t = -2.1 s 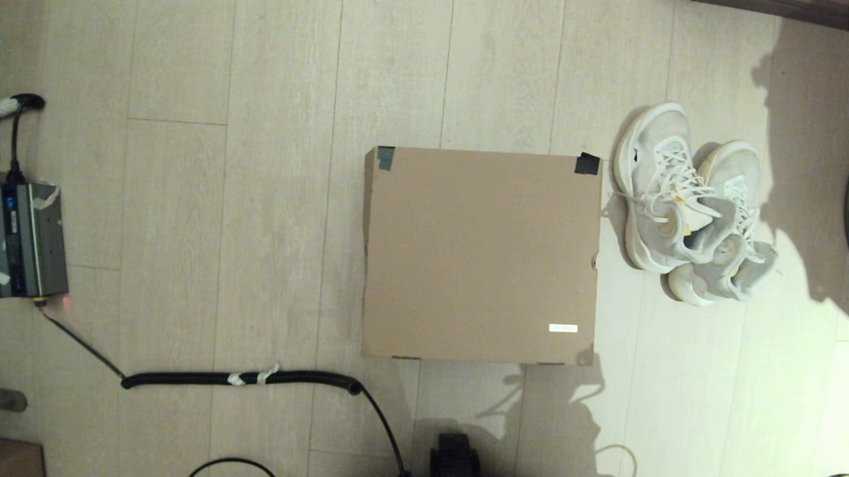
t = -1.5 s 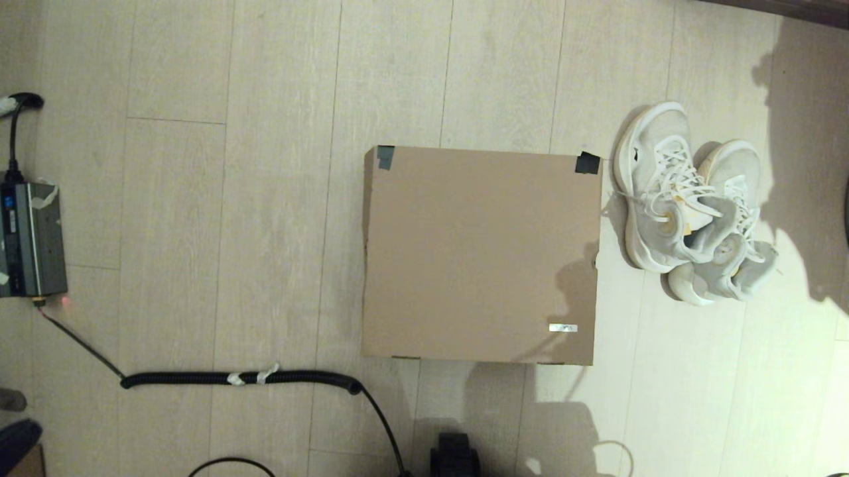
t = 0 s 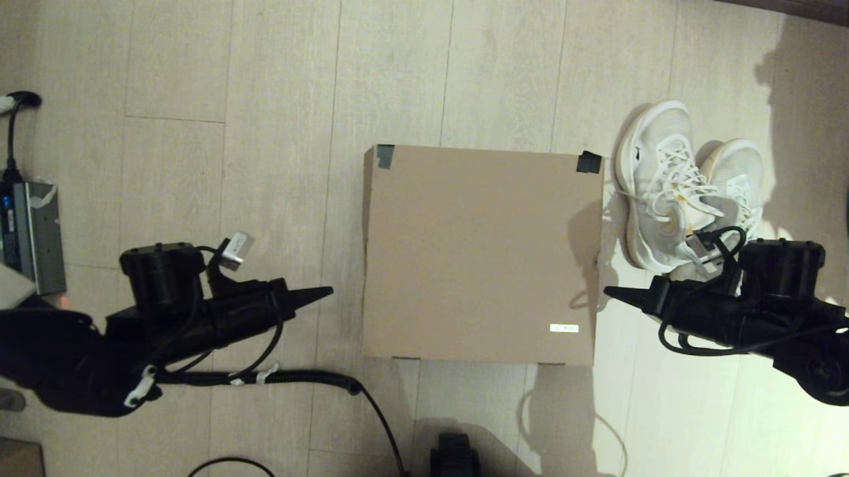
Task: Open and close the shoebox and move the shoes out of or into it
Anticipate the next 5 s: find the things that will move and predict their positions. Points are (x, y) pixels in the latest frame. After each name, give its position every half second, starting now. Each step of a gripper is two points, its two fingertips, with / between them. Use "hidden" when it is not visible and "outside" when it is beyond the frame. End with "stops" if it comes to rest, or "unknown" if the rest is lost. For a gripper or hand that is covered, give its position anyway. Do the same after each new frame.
brown cardboard shoebox: (482, 254) (482, 254) (480, 250) (477, 245) (481, 236) (489, 222) (494, 203) (482, 170) (471, 137) (464, 121) (462, 125)
robot's left gripper: (322, 301)/(323, 301) (344, 292)/(345, 292) (359, 292)/(360, 292) (358, 288)/(359, 288) (350, 269)/(351, 269) (345, 251)/(346, 250) (336, 230)/(337, 229) (331, 179)/(331, 178) (330, 131)/(331, 130) (321, 77)/(321, 76) (329, 71)/(329, 70)
robot's right gripper: (607, 292)/(608, 293) (595, 290)/(596, 291) (587, 295)/(587, 296) (579, 287)/(580, 288) (594, 270)/(594, 271) (611, 237)/(611, 238) (629, 195)/(629, 196) (652, 120)/(651, 123) (658, 74)/(657, 77) (655, 10)/(654, 13) (612, 31)/(611, 33)

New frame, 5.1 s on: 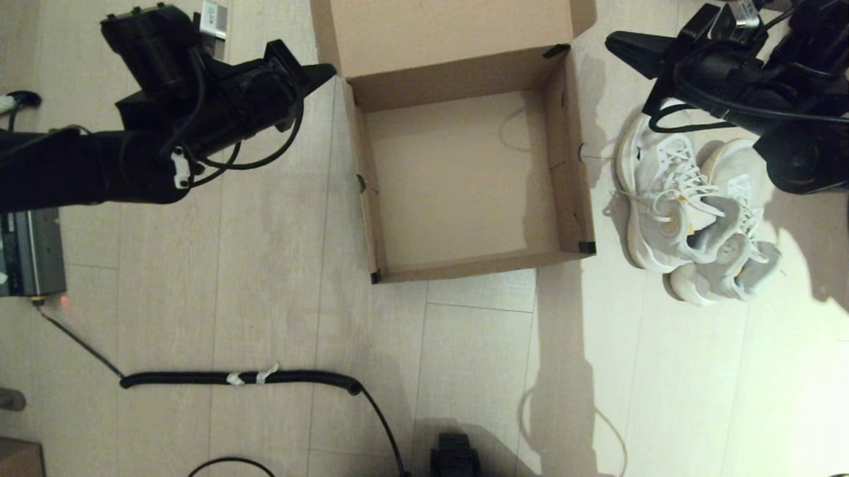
brown cardboard shoebox: (462, 126) (462, 126) (458, 127) (476, 132) (502, 139) (509, 140) stops
robot's left gripper: (330, 79)/(331, 77) (326, 140)/(327, 140) (334, 146)/(335, 146) (362, 144)/(364, 143) (382, 141)/(384, 141) (346, 145)/(348, 145) (292, 134)/(294, 134) (275, 129)/(277, 129) stops
robot's right gripper: (616, 36)/(615, 39) (627, 107)/(628, 108) (573, 142)/(575, 142) (580, 179)/(582, 179) (597, 203)/(598, 203) (695, 174)/(698, 175) (771, 185)/(807, 193) (746, 230)/(799, 249) (728, 229)/(779, 256) (719, 228)/(768, 260) (723, 224)/(775, 259)

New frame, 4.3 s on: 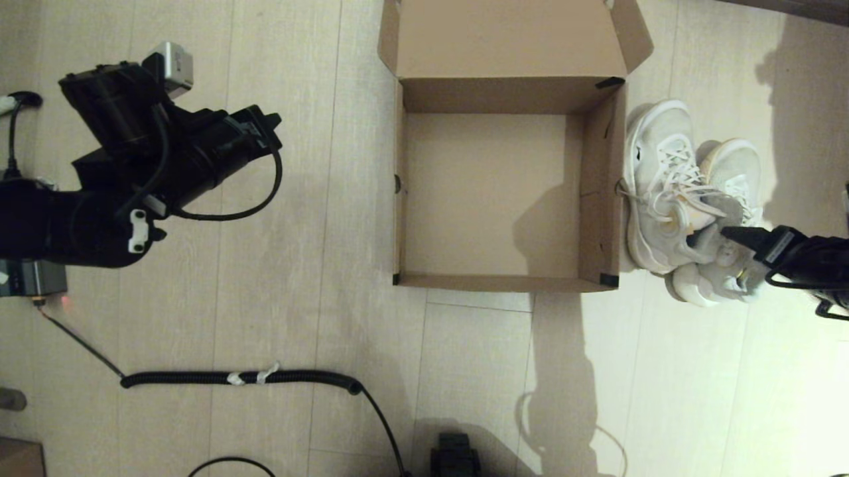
white sneaker with yellow tongue patch: (669, 189) (669, 189) (669, 189) (669, 189) (669, 195) (670, 211) (670, 212) (667, 214) (678, 211) (729, 197) (765, 148)
white sneaker: (722, 224) (722, 224) (722, 224) (722, 224) (722, 224) (724, 224) (724, 224) (724, 226) (740, 225) (804, 217) (832, 188)
robot's left gripper: (273, 125)/(274, 124) (272, 130)/(274, 129) (264, 134)/(265, 134) (260, 140)/(262, 139) (263, 145)/(265, 145) (263, 147)/(265, 146) (263, 147)/(265, 146) (264, 148)/(265, 147) (256, 136)/(258, 135) (219, 108)/(221, 107) (204, 172)/(206, 172)
robot's right gripper: (721, 230)/(770, 261) (724, 224)/(775, 258) (703, 234)/(753, 268) (705, 236)/(758, 271) (695, 250)/(747, 284) (676, 270)/(732, 290) (672, 259)/(725, 277) (683, 268)/(704, 275) (697, 264)/(712, 268) (767, 249)/(785, 255) (845, 206)/outside

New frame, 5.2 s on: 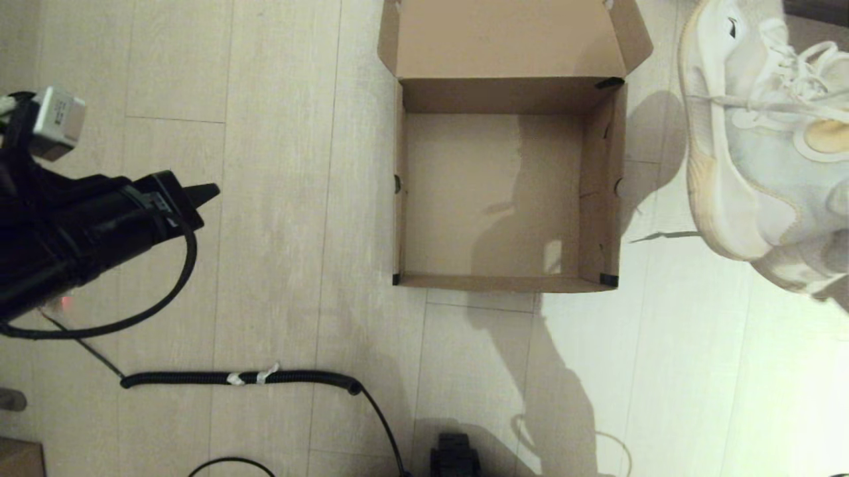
white sneaker with yellow tongue patch: (776, 122) (689, 150) (600, 160) (513, 166) (489, 172) (472, 186) (455, 200) stops
white sneaker: (836, 172) (736, 191) (663, 187) (594, 182) (568, 189) (548, 202) (528, 216) (529, 204) stops
robot's left gripper: (206, 195)/(208, 195) (226, 221)/(228, 220) (236, 231)/(239, 231) (239, 232)/(241, 232) (243, 235)/(245, 234) (246, 233)/(249, 232) (244, 229)/(246, 229) (248, 219)/(250, 218) (283, 166)/(285, 165) (316, 122)/(318, 121) (355, 102)/(356, 101)
robot's right gripper: (825, 188)/(838, 199) (732, 204)/(741, 214) (624, 206)/(638, 207) (567, 219)/(583, 220) (536, 245)/(552, 244) (517, 229)/(532, 228) (504, 243)/(542, 240) (534, 229)/(587, 231) (674, 196)/(676, 196) (642, 154)/(644, 155) (645, 146)/(646, 147)

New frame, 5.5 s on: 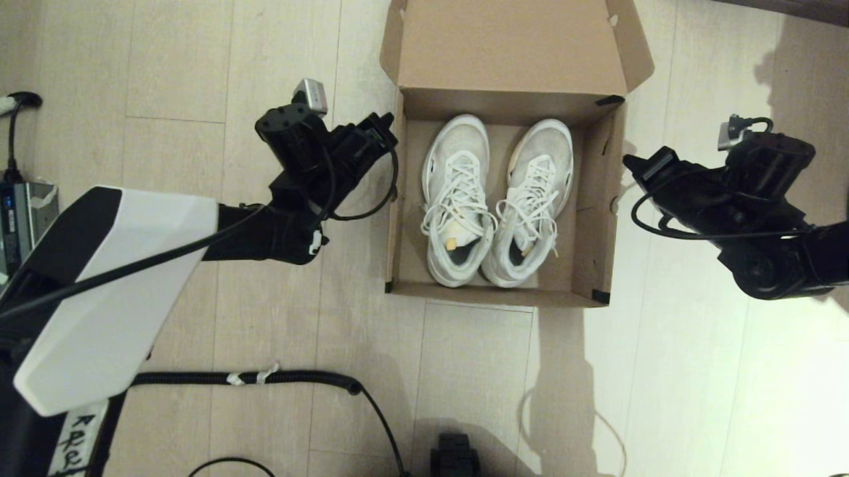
brown cardboard shoebox: (508, 147) (514, 152) (519, 160) (524, 163) (528, 166) (528, 166) (528, 166) (528, 166) (526, 169) stops
white sneaker with yellow tongue patch: (458, 201) (462, 204) (463, 220) (467, 223) (471, 227) (471, 227) (471, 227) (471, 227) (468, 232) (465, 236) (463, 240)
white sneaker: (529, 204) (533, 208) (536, 227) (540, 231) (544, 235) (544, 235) (544, 235) (544, 235) (541, 241) (538, 247) (536, 252)
robot's left gripper: (390, 121)/(391, 121) (401, 157)/(403, 156) (407, 187)/(409, 186) (391, 218)/(392, 217) (372, 171)/(374, 171) (380, 124)/(381, 124) (403, 119)/(404, 118) (405, 113)/(406, 112) (420, 150)/(422, 150) (442, 187)/(443, 186) (430, 219)/(432, 219)
robot's right gripper: (624, 158)/(625, 160) (615, 192)/(616, 193) (616, 220)/(617, 221) (654, 225)/(655, 226) (679, 177)/(680, 178) (679, 135)/(680, 136) (653, 137)/(653, 139) (625, 124)/(625, 126) (621, 136)/(621, 137) (620, 156)/(620, 158) (646, 157)/(647, 158)

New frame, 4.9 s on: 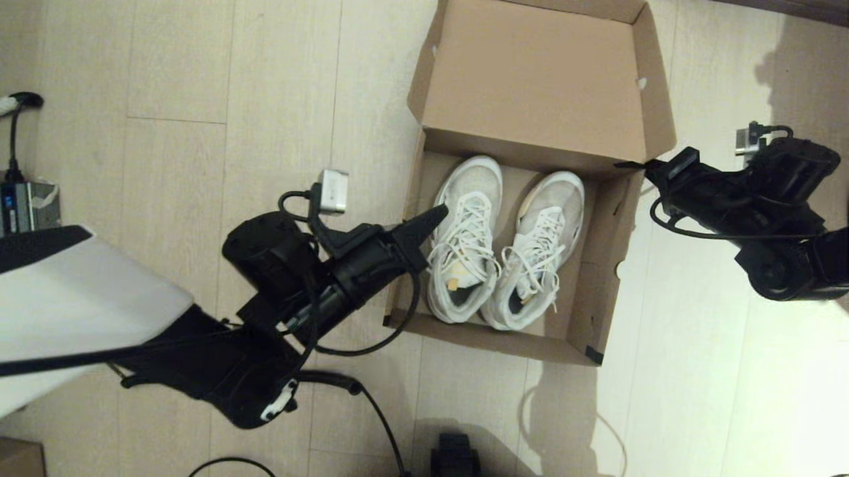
brown cardboard shoebox: (523, 174) (523, 174) (523, 174) (522, 174) (526, 176) (539, 182) (541, 182) (544, 183) (537, 184) (519, 185) (520, 182)
white sneaker with yellow tongue patch: (463, 240) (463, 240) (463, 240) (463, 240) (469, 244) (488, 259) (494, 262) (499, 265) (499, 269) (490, 274) (490, 273)
white sneaker: (536, 252) (536, 252) (536, 252) (536, 252) (542, 253) (561, 258) (566, 258) (571, 258) (571, 258) (563, 257) (564, 257)
robot's left gripper: (441, 217)/(442, 217) (367, 164)/(368, 163) (372, 124)/(373, 124) (402, 154)/(403, 155) (413, 172)/(414, 173) (436, 221)/(437, 221) (422, 202)/(423, 203) (394, 158)/(395, 159) (391, 161)/(391, 161) (390, 155)/(391, 156) (407, 155)/(408, 155)
robot's right gripper: (635, 159)/(635, 160) (664, 164)/(665, 165) (663, 138)/(663, 139) (655, 144)/(655, 145) (636, 142)/(637, 143) (655, 141)/(655, 142) (660, 158)/(661, 160) (652, 176)/(653, 177) (635, 180)/(636, 182) (648, 151)/(649, 152) (644, 157)/(644, 158)

